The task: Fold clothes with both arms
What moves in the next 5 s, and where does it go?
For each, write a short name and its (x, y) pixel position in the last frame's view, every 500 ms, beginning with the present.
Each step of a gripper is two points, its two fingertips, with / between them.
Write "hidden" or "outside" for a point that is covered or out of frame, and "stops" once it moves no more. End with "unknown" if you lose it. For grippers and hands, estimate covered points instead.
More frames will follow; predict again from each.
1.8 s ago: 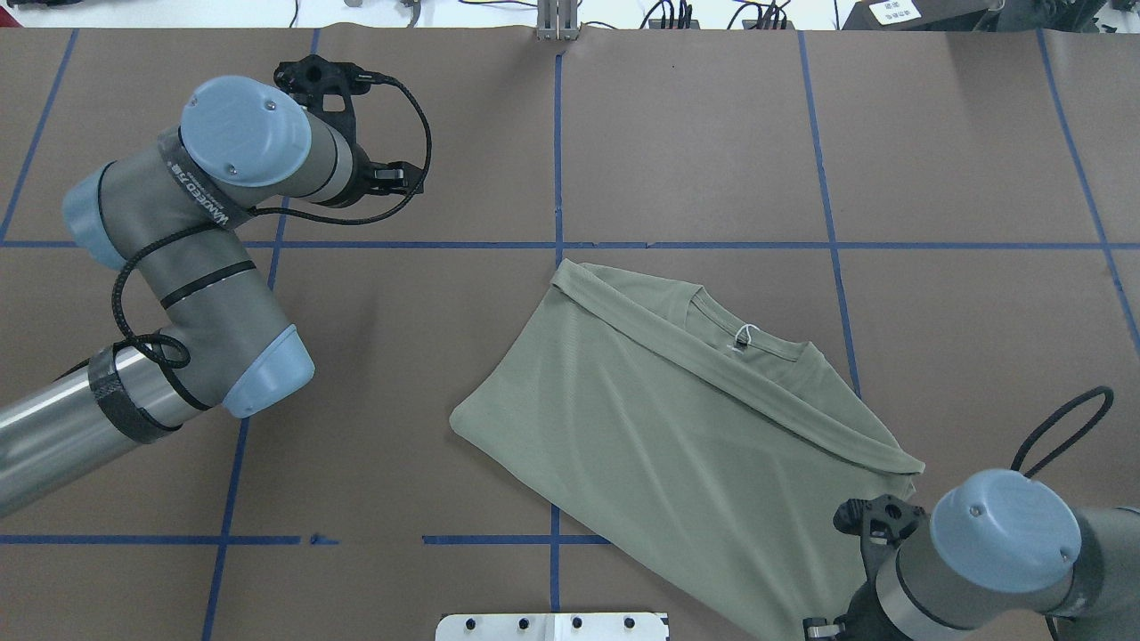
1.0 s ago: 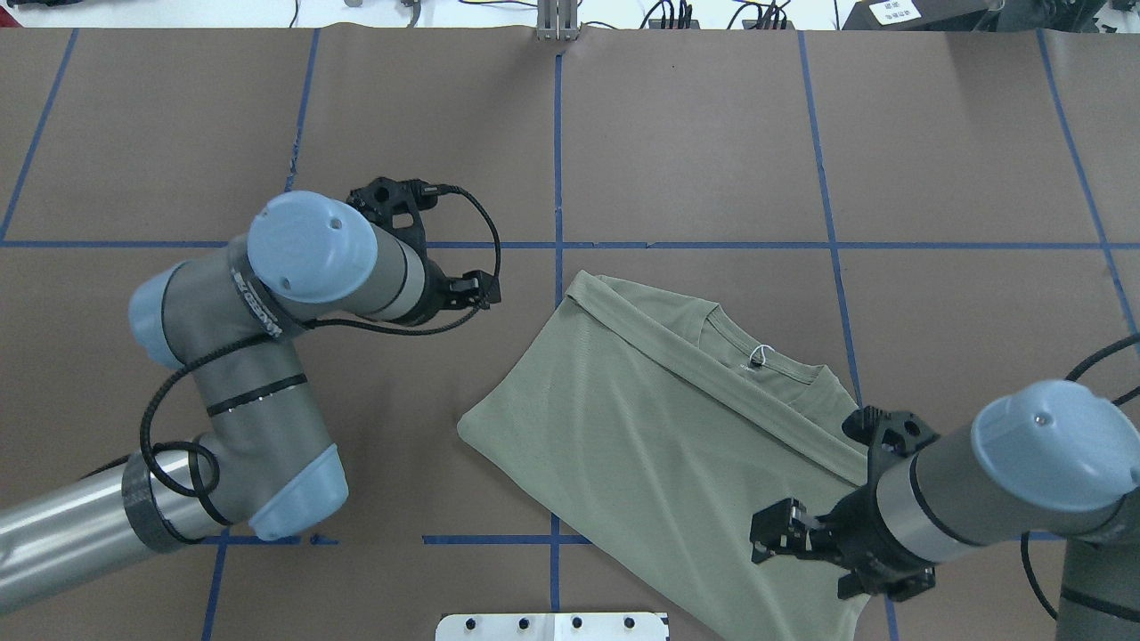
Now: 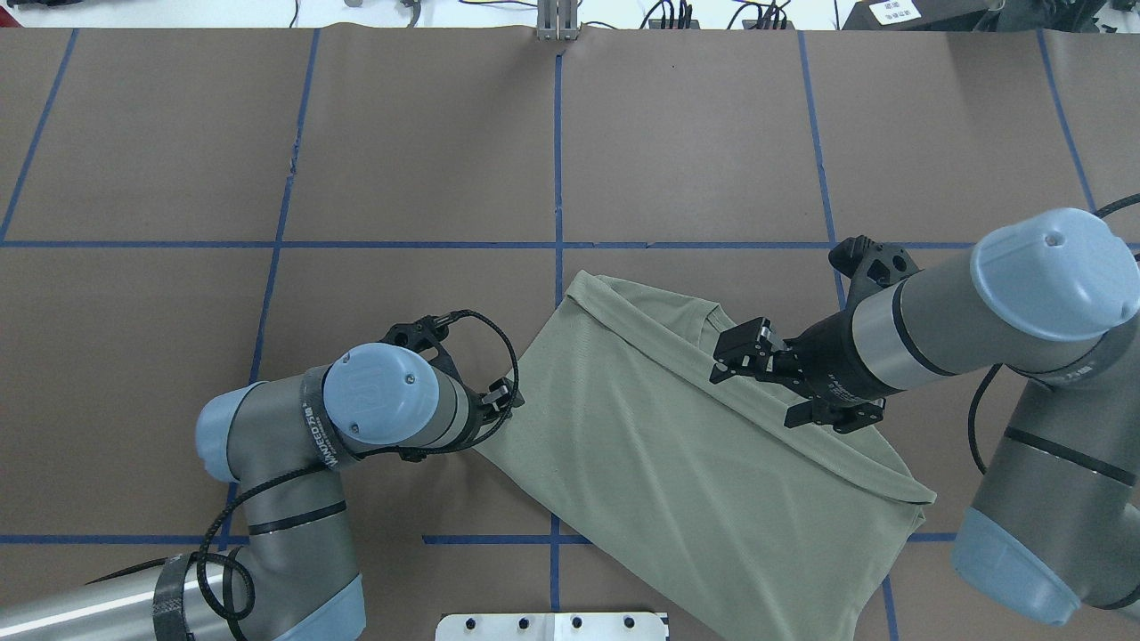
olive green T-shirt: (711, 456) (711, 456) (711, 456) (660, 416) (604, 358) (574, 306) (575, 289) stops
robot's left gripper: (450, 439)/(505, 410) (472, 430)/(487, 422) (478, 414)/(480, 413) (443, 317)/(444, 316) (414, 195)/(416, 195) (456, 124)/(457, 124) (481, 96)/(484, 95) (460, 94)/(507, 88) (431, 138)/(490, 133) (412, 186)/(476, 182) (408, 209)/(471, 206)
robot's right gripper: (715, 377)/(783, 416) (716, 375)/(784, 414) (718, 369)/(786, 409) (723, 354)/(790, 394) (723, 349)/(789, 388) (720, 350)/(786, 388) (719, 353)/(784, 389) (714, 349)/(779, 381) (688, 339)/(756, 355) (654, 368)/(722, 371) (636, 416)/(703, 411)

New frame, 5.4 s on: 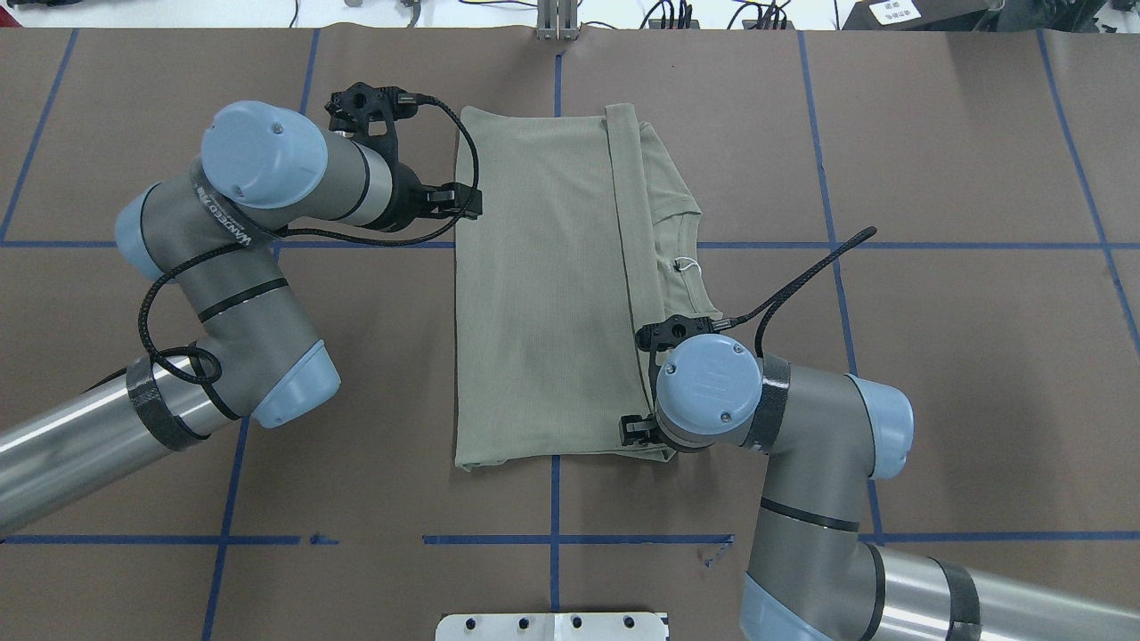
robot's left gripper: (409, 214)/(472, 212) (413, 223)/(477, 221) (418, 231)/(481, 229) (423, 237)/(486, 236) (424, 236)/(487, 235) (428, 225)/(492, 224) (428, 218)/(494, 217) (425, 207)/(491, 205) stops
robot's right gripper: (647, 436)/(711, 427) (666, 437)/(710, 429) (699, 430)/(728, 424) (731, 428)/(774, 419) (691, 376)/(742, 366) (639, 344)/(695, 332) (639, 324)/(687, 313) (641, 312)/(675, 304) (650, 311)/(672, 305) stops

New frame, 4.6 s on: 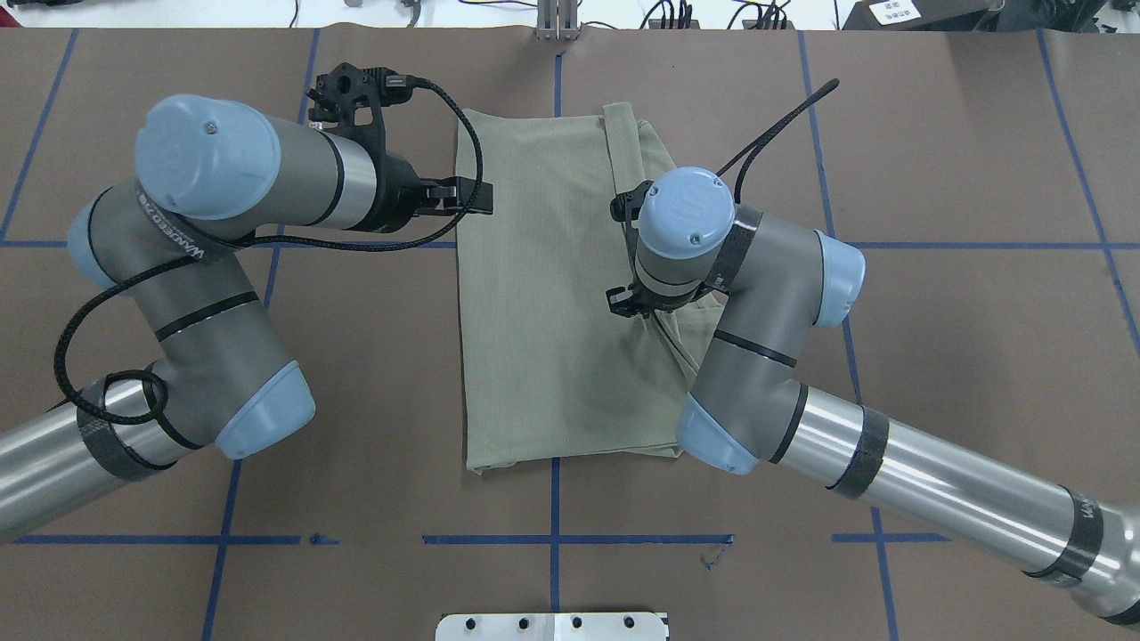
robot's right gripper: (645, 312)/(667, 307) (646, 317)/(666, 312) (657, 312)/(658, 312) (685, 305)/(685, 305) (709, 314)/(722, 311) (689, 281)/(746, 267) (668, 247)/(728, 232) (669, 238)/(727, 222) (671, 219)/(728, 204) (706, 176)/(764, 163) (674, 152)/(732, 139)

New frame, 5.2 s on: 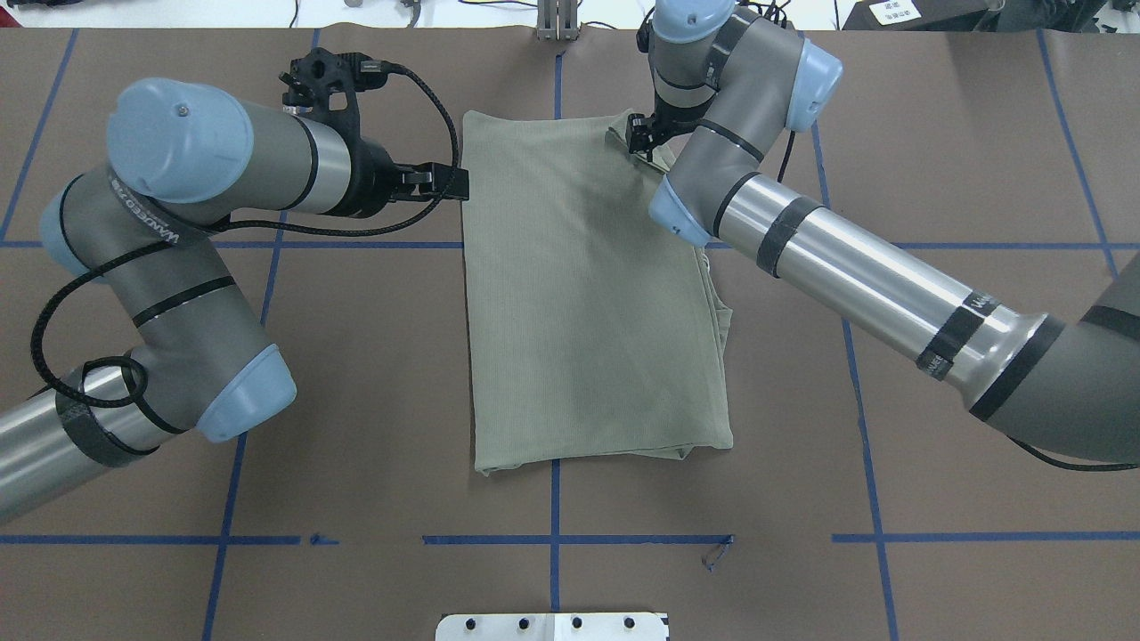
robot's left gripper: (398, 192)/(465, 191) (390, 187)/(457, 185) (389, 189)/(455, 187) (390, 192)/(456, 190) (392, 193)/(458, 191) (431, 254)/(496, 240) (481, 387)/(541, 349) (475, 448)/(533, 406) (458, 472)/(516, 432) (461, 476)/(513, 441) (472, 469)/(507, 446)
robot's right gripper: (654, 156)/(711, 143) (623, 161)/(679, 147) (627, 156)/(682, 143) (654, 141)/(710, 128) (681, 114)/(739, 103) (695, 140)/(759, 134) (770, 223)/(840, 221) (780, 251)/(851, 251) (769, 261)/(840, 263) (768, 267)/(838, 268) (768, 270)/(838, 270)

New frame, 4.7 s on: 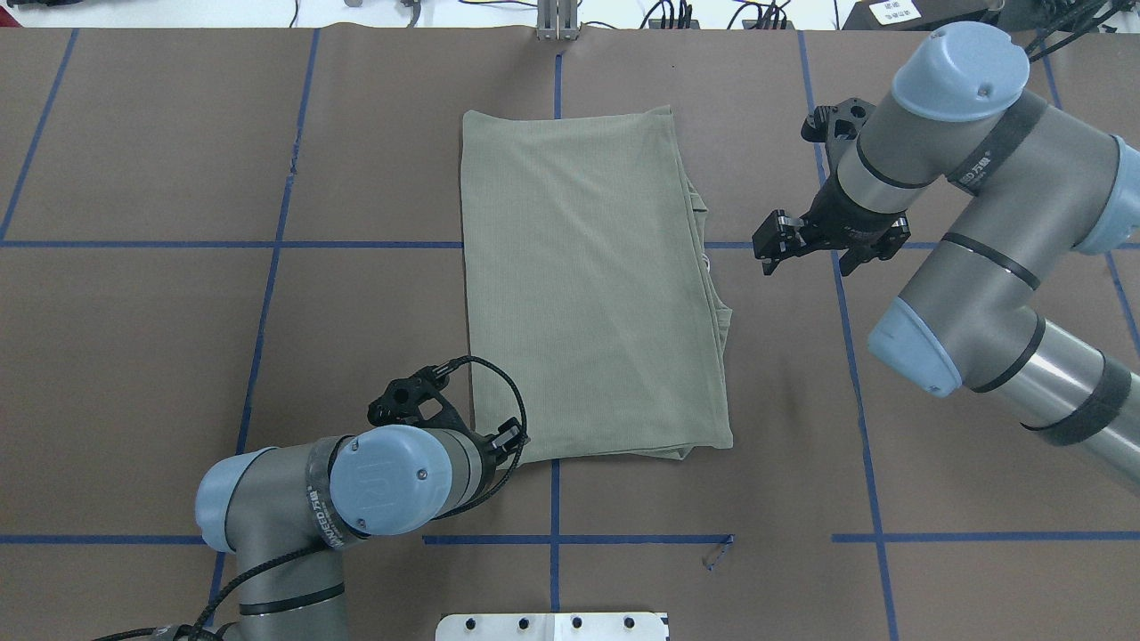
robot's left gripper: (469, 472)/(510, 444) (473, 467)/(508, 443) (474, 465)/(509, 442) (478, 465)/(506, 446) (490, 459)/(497, 454) (497, 459)/(500, 457) stops
robot's right gripper: (768, 270)/(838, 270) (768, 271)/(838, 271) (768, 271)/(838, 271) (768, 271)/(839, 271) (769, 271)/(839, 271) (755, 278)/(827, 283) (706, 340)/(776, 356) (684, 378)/(749, 405) (676, 412)/(739, 439) (674, 427)/(736, 455) (677, 433)/(738, 461)

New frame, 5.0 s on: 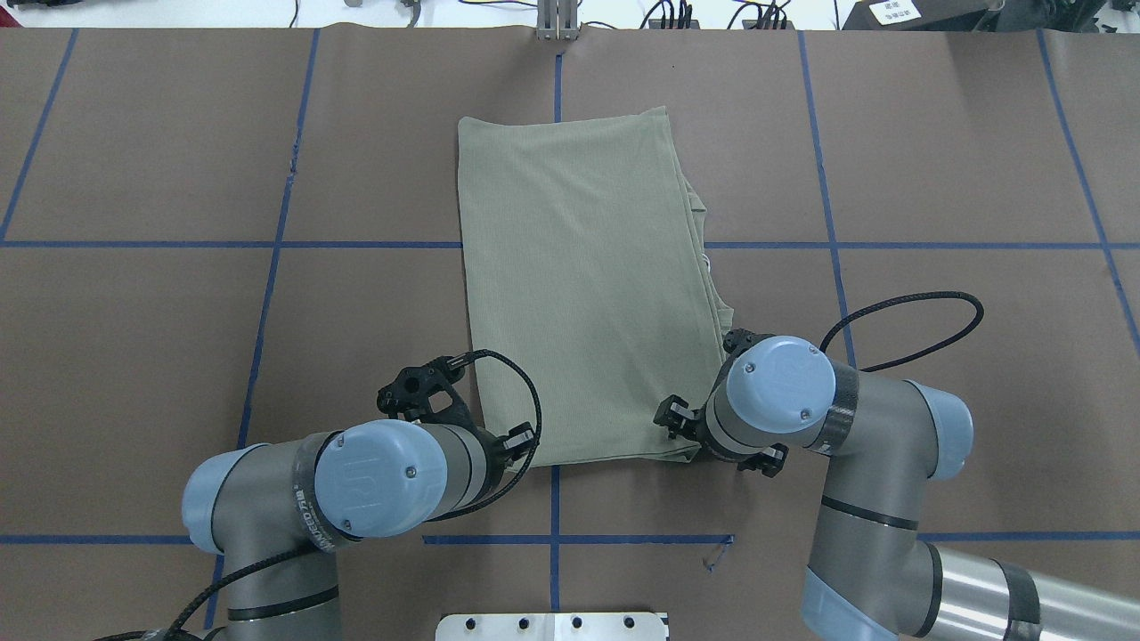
olive green T-shirt: (591, 294) (591, 294) (591, 296) (590, 296) (580, 311) (575, 372) (573, 390) (581, 343) (581, 329) (581, 315) (581, 307)
robot's left gripper: (502, 457)/(506, 455) (501, 452)/(504, 450) (500, 451)/(504, 448) (499, 445)/(503, 443) (481, 464)/(485, 462) (466, 546)/(470, 544) (466, 561)/(471, 559) (467, 456)/(472, 455) (475, 372)/(480, 370) (487, 294)/(490, 292) (463, 181)/(486, 169)
robot's right gripper: (676, 433)/(737, 461) (675, 435)/(726, 460) (685, 436)/(701, 444) (679, 425)/(681, 426) (663, 445)/(665, 446) (639, 526)/(641, 527) (641, 520)/(643, 521) (666, 420)/(668, 421) (656, 365)/(658, 366) (649, 289)/(651, 291) (645, 206)/(666, 226)

